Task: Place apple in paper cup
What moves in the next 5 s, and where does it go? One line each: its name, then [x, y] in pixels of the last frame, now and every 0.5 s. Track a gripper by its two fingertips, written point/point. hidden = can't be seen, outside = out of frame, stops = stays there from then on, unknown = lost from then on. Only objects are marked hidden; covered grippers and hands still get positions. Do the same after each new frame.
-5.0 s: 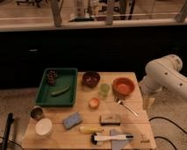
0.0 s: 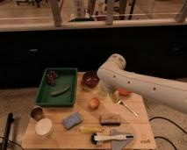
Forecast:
robot's right gripper: [114, 104]/[101, 87] [110, 104]/[96, 89] [108, 106]/[94, 91] [107, 107]/[93, 93] [106, 109]/[92, 96] [107, 111]/[92, 98] [106, 111]/[91, 99] [105, 111]/[90, 100] stops

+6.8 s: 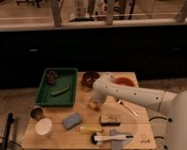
red-yellow apple: [94, 104] [92, 104] [90, 104] [87, 104] [85, 103] [83, 103] [81, 103] [79, 104] [77, 105] [76, 106] [74, 107]
robot's right gripper: [98, 109]/[91, 105] [95, 107]/[94, 106] [92, 104]/[90, 104] [87, 102]/[85, 102] [81, 103]/[80, 103] [80, 106]/[78, 105] [78, 107]/[77, 107] [76, 107]/[74, 107] [72, 108]/[71, 108] [70, 110]/[69, 110] [68, 111]/[66, 111]

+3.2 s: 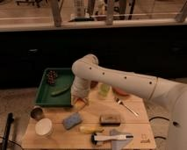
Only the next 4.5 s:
red-yellow apple: [80, 103] [78, 104] [77, 105] [75, 106] [73, 107] [72, 108] [70, 109] [68, 110] [67, 111] [65, 113]
robot's right gripper: [78, 107]/[76, 107] [75, 108]/[73, 108] [72, 109]/[70, 109] [69, 110]/[68, 110] [66, 111]/[64, 111] [63, 113]/[62, 113] [62, 114]/[61, 114] [61, 116]/[60, 116] [61, 118]/[60, 118] [62, 119]/[60, 119]

